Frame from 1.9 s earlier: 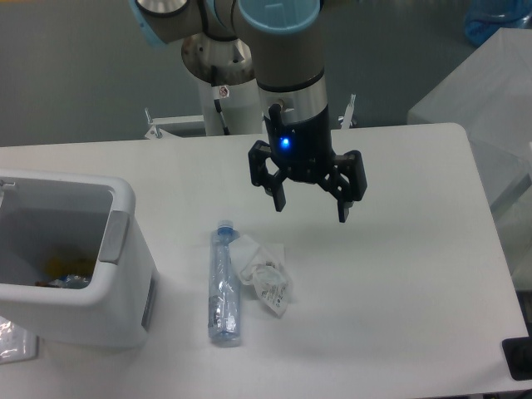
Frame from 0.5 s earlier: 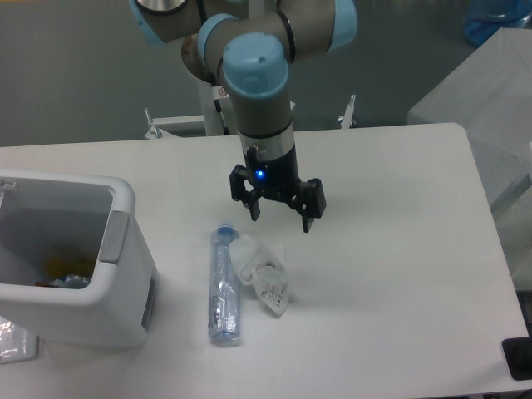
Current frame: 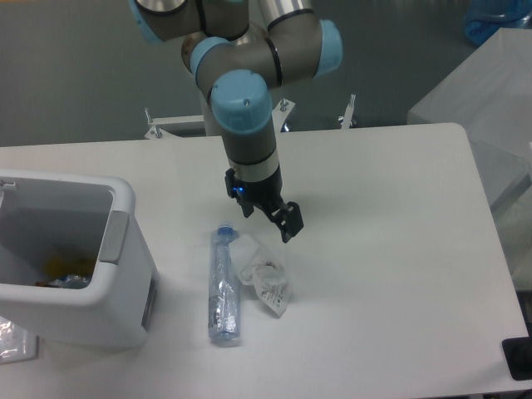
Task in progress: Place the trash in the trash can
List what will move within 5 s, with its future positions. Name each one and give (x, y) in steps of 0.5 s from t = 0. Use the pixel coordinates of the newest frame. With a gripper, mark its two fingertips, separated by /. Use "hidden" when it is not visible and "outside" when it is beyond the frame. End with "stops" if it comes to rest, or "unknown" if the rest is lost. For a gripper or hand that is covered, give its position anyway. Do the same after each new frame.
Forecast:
crumpled white plastic wrapper: (264, 275) (264, 275) (264, 277) (264, 278) (262, 285) (257, 299) (251, 312) (220, 308) (156, 283) (91, 258) (44, 220)
gripper: (285, 238)/(251, 215) (272, 248)/(242, 221) (267, 257)/(238, 229) (267, 260)/(240, 233) (260, 255)/(252, 247) (259, 256)/(257, 254) (248, 286)/(245, 285) (234, 300)/(230, 299) (193, 279)/(188, 279) (99, 233)/(93, 231) (27, 184)/(20, 182)

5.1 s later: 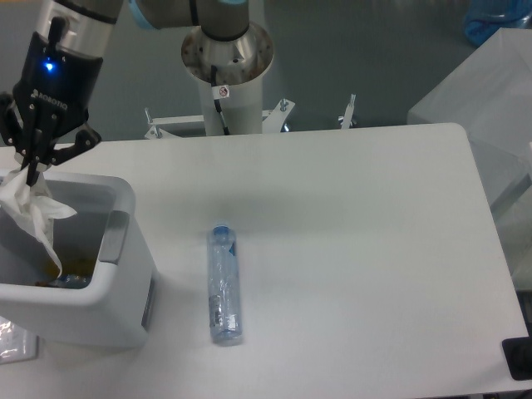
crumpled white plastic wrapper: (33, 212) (45, 233) (57, 253) (66, 269) stops
gripper: (22, 180)/(16, 177) (38, 201)/(29, 197) (63, 216)/(9, 190) (133, 216)/(64, 192) (235, 245)/(170, 234) (271, 284)/(217, 282) (280, 301)/(230, 303) (263, 320)/(215, 321) (259, 325)/(212, 326) (256, 324)/(210, 325) (246, 325)/(210, 325)

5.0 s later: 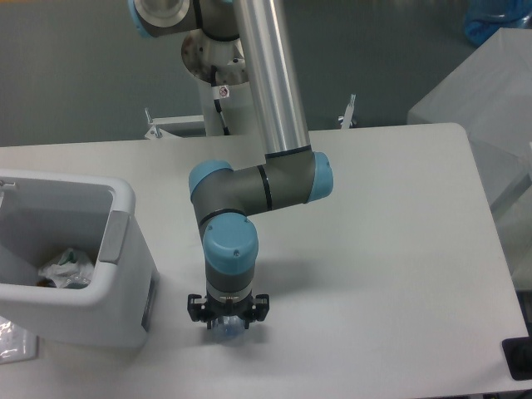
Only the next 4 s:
clear blue plastic bottle: (225, 284) (244, 294) (264, 304) (260, 309) (191, 290) (89, 254) (39, 245) (31, 247) (35, 249)
gripper: (246, 325)/(210, 325) (243, 325)/(214, 325) (268, 326)/(235, 327) (303, 348)/(258, 353) (225, 319)/(168, 319) (101, 273)/(39, 267) (18, 275)/outside (8, 288)/outside (25, 282)/outside

